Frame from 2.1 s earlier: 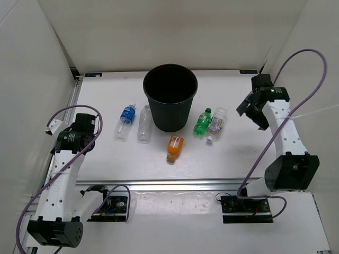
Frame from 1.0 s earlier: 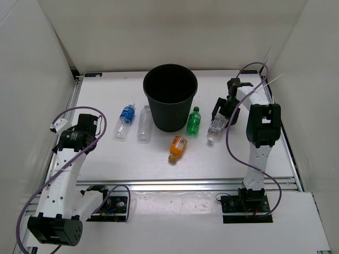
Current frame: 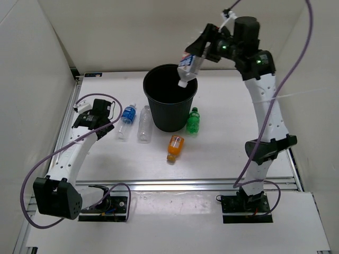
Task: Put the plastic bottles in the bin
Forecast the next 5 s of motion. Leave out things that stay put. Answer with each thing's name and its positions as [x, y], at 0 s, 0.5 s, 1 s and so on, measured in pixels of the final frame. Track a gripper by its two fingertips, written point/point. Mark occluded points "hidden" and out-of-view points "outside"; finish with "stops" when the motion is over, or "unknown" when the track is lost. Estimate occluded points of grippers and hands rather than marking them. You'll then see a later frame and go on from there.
clear bottle with printed label: [191, 63] [168, 94] [163, 99] [163, 99] [163, 99] [163, 99] hidden [163, 99] stops
blue-label bottle: [126, 122] [126, 122] [126, 122] [125, 121] [122, 107] [128, 39] [173, 72] [174, 99] stops
green bottle: [193, 122] [193, 122] [193, 122] [193, 122] [193, 122] [193, 122] [193, 122] [193, 122] [196, 124] [206, 121] [205, 74]
robot's left gripper: [88, 141]/[104, 130] [100, 130]/[116, 122] [112, 123]/[128, 119] [115, 129]/[130, 125] [116, 127]/[124, 124] [132, 53]/[142, 47] [162, 82]/[179, 80] [127, 79]/[147, 73] [114, 122]/[132, 116] [113, 130]/[131, 123] [122, 134]/[139, 128]
robot's right gripper: [187, 49]/[198, 53] [174, 60]/[189, 63] [191, 55]/[207, 60] [190, 59]/[205, 63] [189, 61]/[204, 66] [201, 70]/[216, 79] [210, 86]/[223, 98] [195, 107]/[207, 118] [190, 118]/[200, 126] [205, 120]/[213, 128] [204, 46]/[211, 54]

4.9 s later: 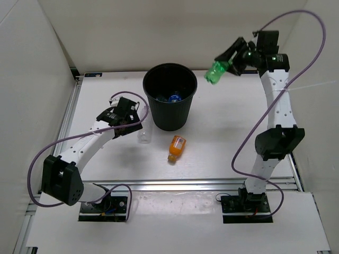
blue-label bottle: [174, 99] hidden [176, 97] [178, 94] stops
green bottle: [218, 70] [171, 84] [169, 85] [172, 82] [173, 81] hidden hidden hidden hidden hidden hidden
clear unlabelled bottle: [145, 124] [144, 124] [143, 123] [139, 130] [131, 83] [161, 81] [175, 81] stops
orange bottle: [176, 148] [176, 148] [176, 148] [176, 148] [176, 148] [176, 148] [176, 148] [176, 148] [179, 149] [187, 134] [198, 73]
black bin: [170, 97] [170, 97] [172, 94] [175, 92] stops
robot's left gripper: [120, 134]/[137, 128] [127, 134]/[143, 129] [133, 126]/[149, 121] [137, 133]/[146, 130] [124, 91]/[135, 86] [161, 61]/[173, 59] [128, 65]/[148, 59] [89, 109]/[108, 99] [83, 129]/[103, 120] [84, 136]/[103, 126] [89, 135]/[108, 126]
robot's right gripper: [215, 60]/[222, 69] [185, 60]/[195, 71] [197, 58]/[208, 68] [197, 61]/[207, 71] [197, 64]/[208, 75] [205, 68]/[215, 80] [207, 94]/[217, 107] [184, 134]/[198, 143] [174, 142]/[188, 147] [184, 137]/[196, 142] [203, 49]/[213, 58]

